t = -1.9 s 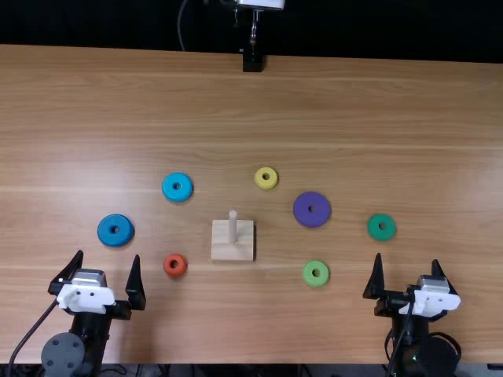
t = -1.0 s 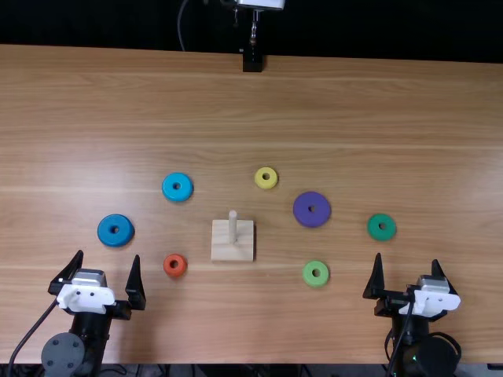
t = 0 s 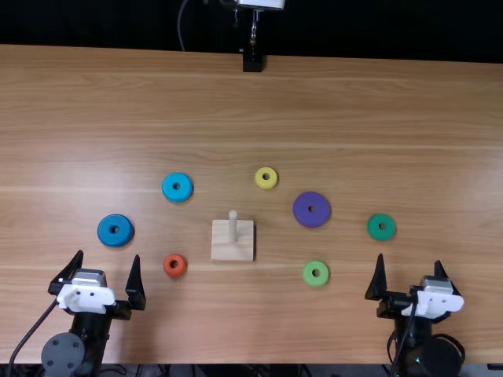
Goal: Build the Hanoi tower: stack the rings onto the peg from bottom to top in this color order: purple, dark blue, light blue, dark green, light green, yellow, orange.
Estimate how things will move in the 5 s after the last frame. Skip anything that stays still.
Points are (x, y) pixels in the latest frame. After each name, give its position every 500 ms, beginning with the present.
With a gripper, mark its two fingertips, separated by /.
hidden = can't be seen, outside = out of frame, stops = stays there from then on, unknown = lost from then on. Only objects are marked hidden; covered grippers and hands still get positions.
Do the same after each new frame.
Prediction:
robot's right gripper: (382, 253)/(437, 259) (400, 224)/(462, 229) (360, 188)/(418, 182) (311, 209)/(356, 191) (291, 190)/(333, 175) (287, 200)/(327, 188) (286, 207)/(325, 195) (286, 210)/(325, 199) (291, 213)/(324, 204) (292, 213)/(325, 204) (289, 204)/(323, 188)

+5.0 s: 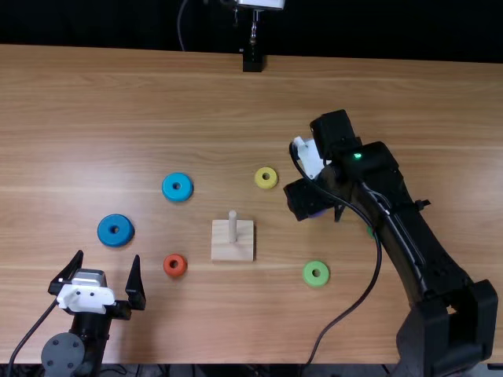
purple ring: (312, 200) (281, 187) (256, 188) (240, 199) (233, 203) (231, 204) stops
robot's right gripper: (289, 204)/(323, 188) (260, 199)/(294, 175) (238, 204)/(272, 175) (222, 218)/(254, 186) (217, 221)/(249, 188) (217, 220)/(249, 188) (213, 223)/(245, 191) (211, 224)/(242, 193) stops

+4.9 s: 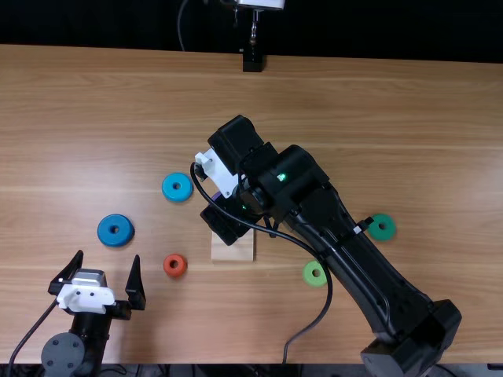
purple ring: (230, 207) (230, 207) (231, 207) (232, 210) (232, 218) (232, 228) (233, 237) stops
robot's right gripper: (210, 226)/(241, 195) (211, 226)/(241, 195) (211, 227)/(241, 196) (214, 229)/(245, 198) (212, 229)/(246, 195) (213, 191)/(251, 158) (301, 122)/(357, 97) (364, 194)/(424, 182) (363, 249)/(418, 243) (366, 257)/(420, 254) (367, 256)/(421, 254)

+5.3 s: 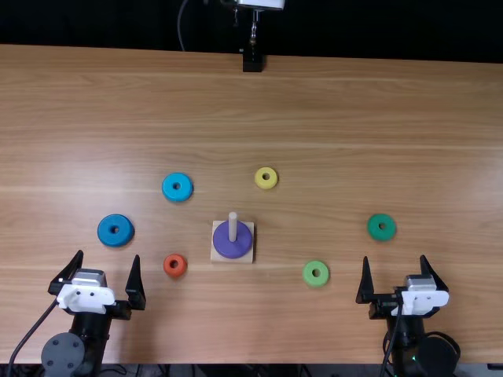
robot's left gripper: (85, 251)/(138, 256) (85, 251)/(138, 256) (85, 251)/(138, 256) (85, 252)/(138, 257) (66, 224)/(126, 228) (63, 232)/(118, 229) (72, 227)/(123, 224) (79, 224)/(127, 222) (88, 229)/(136, 229) (92, 233)/(138, 232) (93, 235)/(139, 235)

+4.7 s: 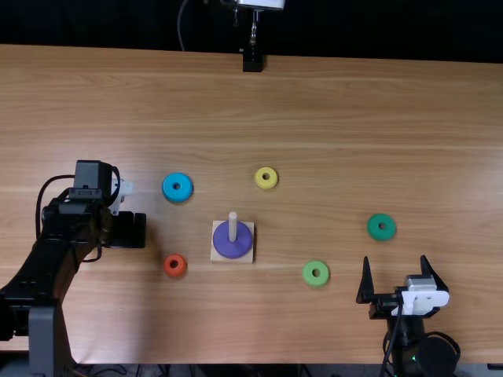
dark blue ring: hidden (116, 230) (116, 230) (114, 230) (114, 227) (133, 223) (169, 217) (188, 215) (211, 210) (220, 212) (226, 216)
robot's left gripper: (92, 234)/(139, 234) (93, 229)/(139, 228) (94, 229)/(140, 229) (99, 229)/(134, 229) (91, 222)/(127, 222) (104, 220)/(142, 225) (154, 211)/(193, 215) (171, 209)/(211, 215) (195, 199)/(235, 209) (207, 206)/(246, 216) (214, 208)/(252, 219)

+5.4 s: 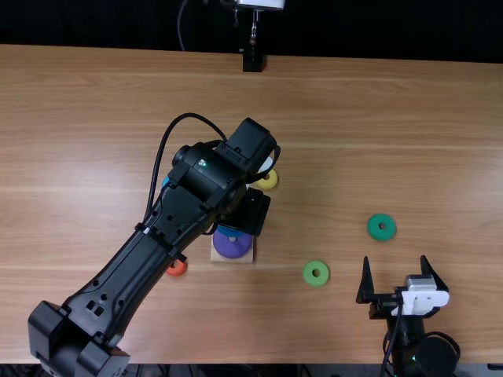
dark blue ring: (232, 218) (232, 228) (233, 236) stops
light blue ring: (178, 187) (178, 187) (178, 187) (178, 187) (178, 187) (178, 187) (178, 187) (177, 187) (174, 184) (169, 172) (174, 168)
robot's left gripper: (213, 208)/(254, 220) (219, 191)/(267, 204) (170, 145)/(223, 148) (149, 156)/(196, 171) (152, 165)/(195, 180) (153, 173)/(195, 188) (154, 178)/(195, 193) (154, 179)/(194, 194) (156, 179)/(184, 190) (151, 174)/(181, 183) (158, 168)/(194, 174)

